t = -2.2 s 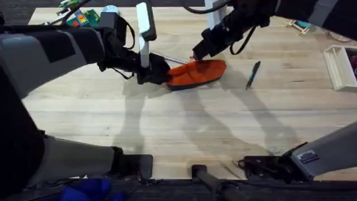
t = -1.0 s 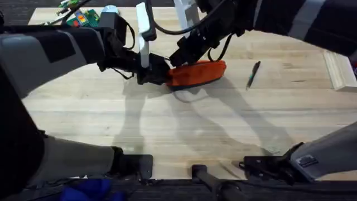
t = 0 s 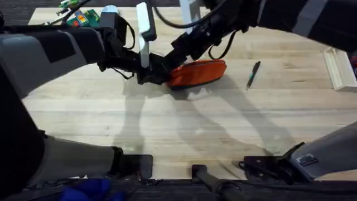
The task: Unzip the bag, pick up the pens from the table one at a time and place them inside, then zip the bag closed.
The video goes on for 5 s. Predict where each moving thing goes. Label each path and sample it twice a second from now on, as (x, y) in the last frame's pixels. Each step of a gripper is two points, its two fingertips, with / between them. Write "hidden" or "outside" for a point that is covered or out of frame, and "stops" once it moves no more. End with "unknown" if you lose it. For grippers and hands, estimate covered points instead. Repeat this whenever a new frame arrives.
robot's left gripper: (173, 75)/(173, 75) (173, 75)/(173, 75) (170, 65)/(175, 86) (162, 54)/(170, 80) (149, 64)/(166, 85) (148, 70)/(166, 90) stops
robot's right gripper: (162, 68)/(176, 57) (177, 53)/(194, 46) (181, 54)/(199, 46) (184, 52)/(202, 45) (190, 42)/(210, 35) (201, 47)/(221, 42) (203, 45)/(224, 41) (207, 40)/(221, 24) (212, 36)/(220, 7) (212, 32)/(213, 19) (215, 32)/(215, 32)

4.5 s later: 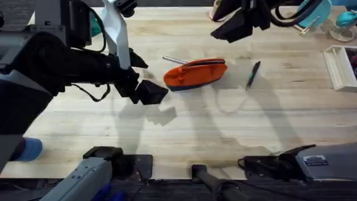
robot's right gripper: (212, 32)/(213, 19) (215, 32)/(215, 32) (214, 49)/(214, 49) (210, 58)/(210, 58) (205, 65)/(205, 65) (201, 64)/(201, 64) (196, 63)/(196, 63) (195, 62)/(195, 62) (194, 72)/(195, 58) (195, 77)/(196, 59) (196, 69)/(200, 52)

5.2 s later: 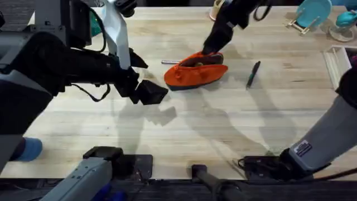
robot's right gripper: (202, 53)/(209, 37) (219, 25)/(240, 29) (228, 27)/(254, 35) (246, 28)/(277, 35) (240, 48)/(267, 54) (238, 65)/(263, 73) (237, 71)/(260, 79) (237, 72)/(259, 82) (239, 72)/(258, 82) (246, 76)/(248, 77) (246, 77)/(247, 77)

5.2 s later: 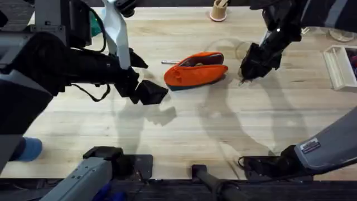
black and green pen: (248, 73) (246, 58) (245, 44) (232, 41) (216, 41) (200, 41) (198, 47) (199, 54) (200, 60) (201, 62) (201, 64)
robot's right gripper: (246, 76)/(247, 77) (247, 62)/(247, 62) (247, 43)/(247, 43) (232, 44)/(232, 44) (220, 34)/(220, 33) (206, 43)/(206, 43) (208, 49)/(208, 49) (208, 58)/(208, 58) (207, 62)/(207, 62) stops

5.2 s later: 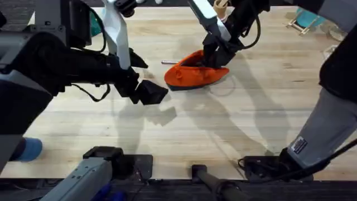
robot's left gripper: (148, 67)/(166, 87) (148, 67)/(166, 87) (148, 67)/(166, 87) (148, 67)/(166, 87) (148, 67)/(166, 87) (148, 66)/(166, 86) (148, 65)/(166, 85) (148, 66)/(166, 86) (146, 47)/(165, 70) (142, 30)/(158, 52) (151, 26)/(161, 49)
robot's right gripper: (209, 66)/(206, 61) (213, 74)/(201, 54) (212, 70)/(200, 49) (205, 50)/(202, 26) (196, 38)/(205, 21) (206, 29)/(224, 13) (227, 20)/outside stops

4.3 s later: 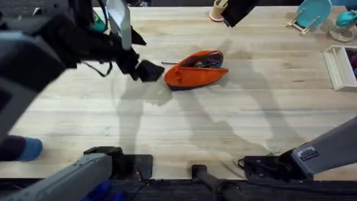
silver pen with dark cap: (177, 63) (177, 63) (177, 63) (177, 63) (177, 63) (177, 63) (177, 63) (177, 62) (177, 61) (178, 58) (179, 46)
robot's left gripper: (147, 45)/(163, 66) (149, 23)/(160, 47) (153, 28)/(162, 49) (167, 34)/(174, 55) (167, 37)/(174, 58) (165, 44)/(173, 63) (166, 50)/(173, 68) (167, 53)/(172, 66) (171, 60)/(171, 60) (171, 59)/(171, 60) (171, 49)/(171, 49)

